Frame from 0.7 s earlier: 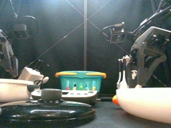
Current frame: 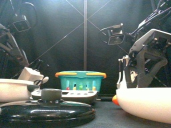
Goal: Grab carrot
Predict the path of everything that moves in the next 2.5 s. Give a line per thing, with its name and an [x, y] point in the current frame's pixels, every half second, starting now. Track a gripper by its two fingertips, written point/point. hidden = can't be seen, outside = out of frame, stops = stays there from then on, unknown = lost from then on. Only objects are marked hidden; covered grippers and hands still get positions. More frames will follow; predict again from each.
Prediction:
orange toy carrot: [129, 99] [126, 99] [126, 99] [118, 99] [117, 95] [118, 91]
right gripper: [129, 99]/[139, 101] [127, 96]/[136, 98] [124, 100]/[131, 102] [117, 99]/[125, 102] [115, 95]/[124, 97] [117, 90]/[125, 92]

